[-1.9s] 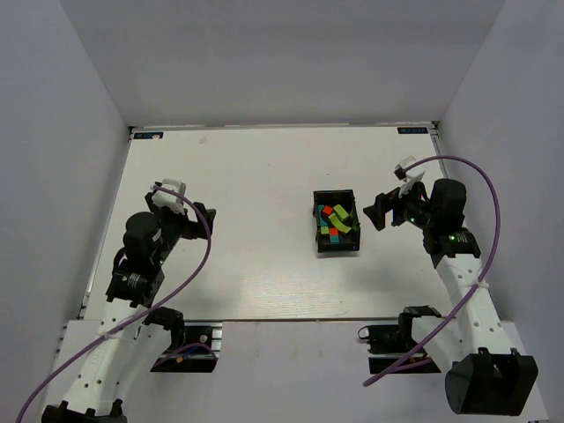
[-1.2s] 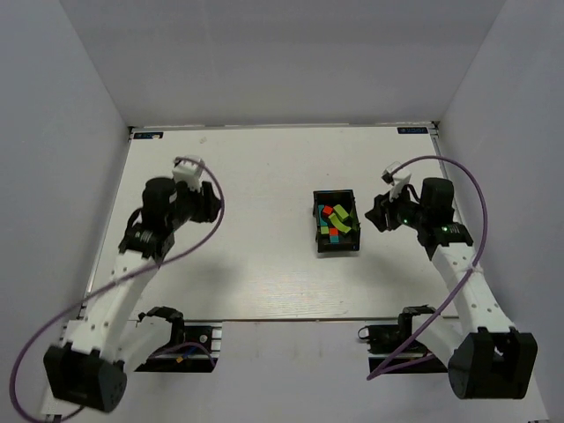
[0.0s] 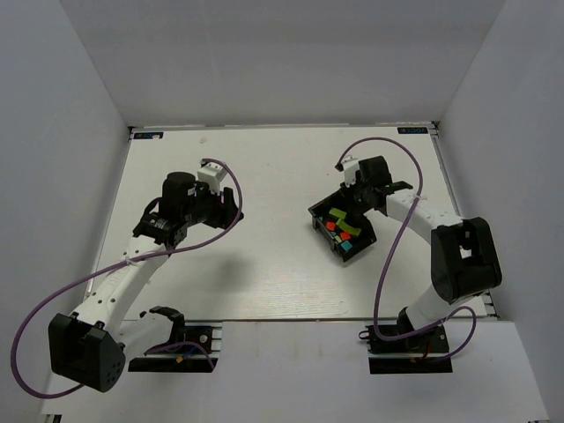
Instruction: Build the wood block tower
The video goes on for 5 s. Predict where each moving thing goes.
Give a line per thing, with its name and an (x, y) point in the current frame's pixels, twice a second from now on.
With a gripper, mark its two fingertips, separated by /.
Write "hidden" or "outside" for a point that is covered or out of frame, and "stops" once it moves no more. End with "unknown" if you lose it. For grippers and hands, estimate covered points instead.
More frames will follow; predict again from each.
black plastic bin: (342, 226) (354, 190) (350, 182) (343, 181) (345, 170) (366, 162) (380, 182) (377, 189) stops
long green block: (348, 227) hidden hidden hidden (293, 241) stops
short green block: (337, 213) (353, 198) hidden hidden (274, 225) stops
small green cube: (338, 239) hidden hidden hidden hidden (324, 190) (324, 190) (324, 190) (324, 190) (324, 190) hidden
red cube: (330, 226) (354, 196) (347, 192) (329, 208) (292, 221) stops
red cube: (345, 236) hidden hidden hidden (294, 232) stops
teal arch block: (323, 224) hidden hidden hidden (293, 205) stops
teal cube: (346, 246) hidden hidden (339, 217) (314, 267) stops
robot's left gripper: (229, 209)/(243, 214) (230, 209)/(244, 215) (223, 206)/(239, 211) (221, 205)/(238, 211) (223, 206)/(240, 212) (235, 211)/(243, 215) (239, 214)/(250, 220) (248, 222)/(259, 228) (267, 220)/(267, 220) (256, 208)/(270, 217) (245, 194)/(256, 200)
robot's right gripper: (349, 208)/(351, 207) (353, 162)/(355, 160) (340, 169)/(339, 168) (325, 172)/(324, 170) (342, 155)/(342, 154) (378, 154)/(381, 152) (395, 171)/(397, 170) (380, 179)/(403, 178) (383, 177)/(383, 177) (337, 230)/(337, 225) (311, 193)/(311, 193)

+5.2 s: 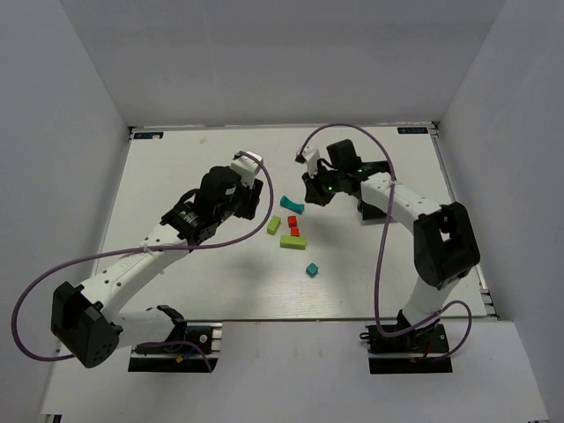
short green block: (274, 225) (274, 225) (274, 225) (274, 225) (265, 226) (258, 226) stops
red cube: (292, 221) (292, 221) hidden (288, 223) (276, 224) (268, 226) (271, 226) (271, 226) hidden hidden (275, 225)
robot's left gripper: (243, 192)/(258, 199) (237, 188)/(256, 196) (237, 188)/(256, 195) (237, 188)/(256, 195) (237, 188)/(256, 195) (226, 185)/(247, 191) stops
robot's right gripper: (306, 200)/(306, 200) (292, 222)/(302, 215) (287, 228)/(297, 220) (288, 225)/(294, 221) (277, 229)/(281, 224) (268, 232)/(270, 226) (275, 230)/(277, 222) (277, 234)/(278, 221) (272, 236)/(276, 221) (269, 227)/(272, 221) (274, 229)/(275, 222)

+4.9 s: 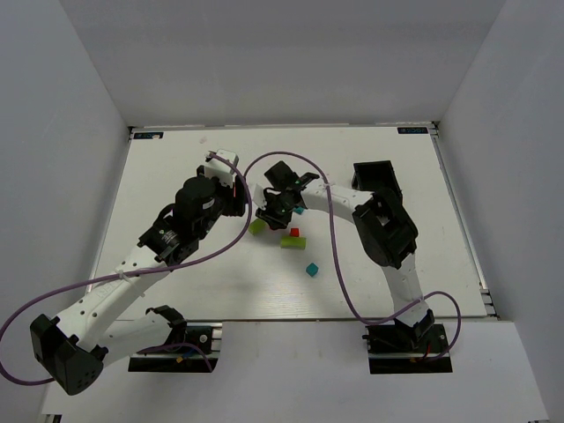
long green block: (293, 241) (293, 241) (293, 241) (293, 241) (293, 241) (293, 241) (293, 241) (294, 241) (294, 237) (294, 222) (297, 222)
robot's right gripper: (273, 228)/(274, 221) (277, 230)/(276, 223) (278, 234)/(277, 220) (282, 224)/(282, 206) (293, 241)/(291, 231) (294, 249)/(291, 235) (287, 247)/(284, 233) (288, 247)/(286, 235) (291, 240)/(290, 234) (291, 226)/(292, 219) (302, 214)/(304, 208)

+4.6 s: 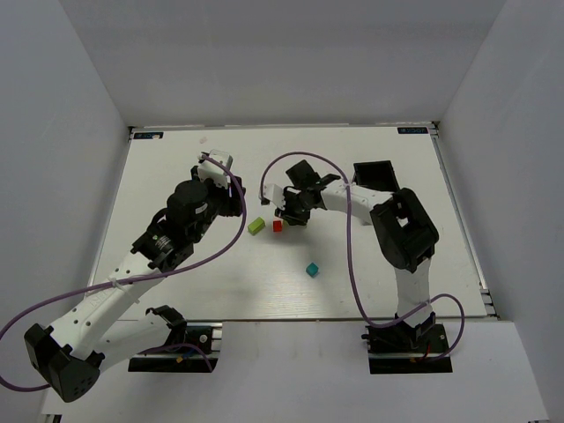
robot's right gripper: (292, 223)/(292, 216) (304, 213)/(306, 206) (298, 227)/(299, 220) (292, 229)/(292, 222) (290, 228)/(289, 221) (290, 229)/(289, 222) (289, 230)/(288, 223) (288, 230)/(287, 224) (291, 239)/(287, 217) (294, 236)/(292, 217) (295, 231)/(294, 219)

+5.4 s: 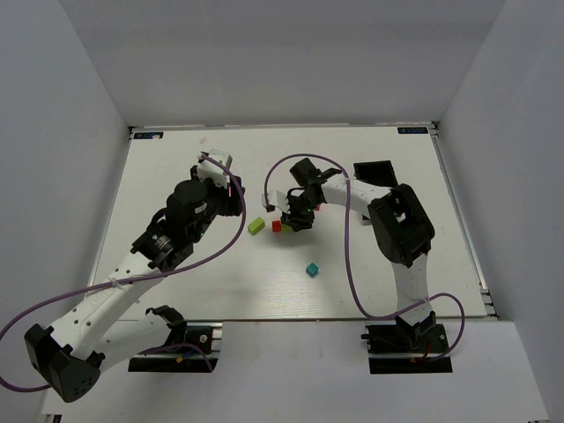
robot's left gripper: (222, 181)/(243, 187) (222, 181)/(243, 187) (222, 181)/(243, 187) (222, 181)/(243, 187) (222, 181)/(243, 187) (232, 184)/(234, 185) stops
robot's right gripper: (295, 230)/(294, 220) (295, 230)/(293, 220) (294, 230)/(293, 219) (294, 234)/(292, 213) (295, 234)/(293, 211) (302, 216)/(303, 192) (324, 203)/(328, 189) (309, 203)/(310, 189) (302, 203)/(303, 187) (299, 206)/(300, 193) (299, 203)/(299, 197)

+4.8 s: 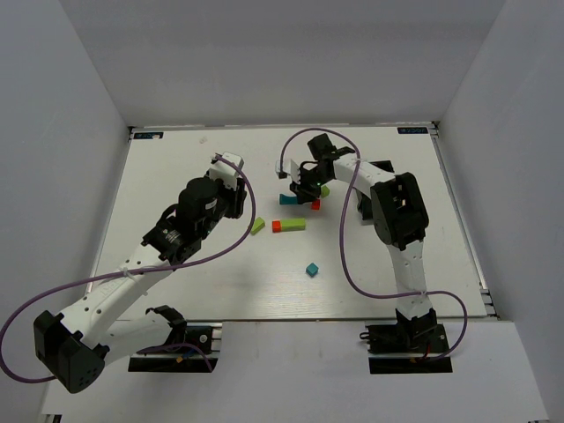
teal arch block: (291, 199) (291, 196) (290, 198) (285, 214) (283, 221) stops
robot's right gripper: (299, 202)/(299, 196) (300, 202)/(300, 196) (299, 200)/(299, 194) (291, 218)/(290, 212) stops

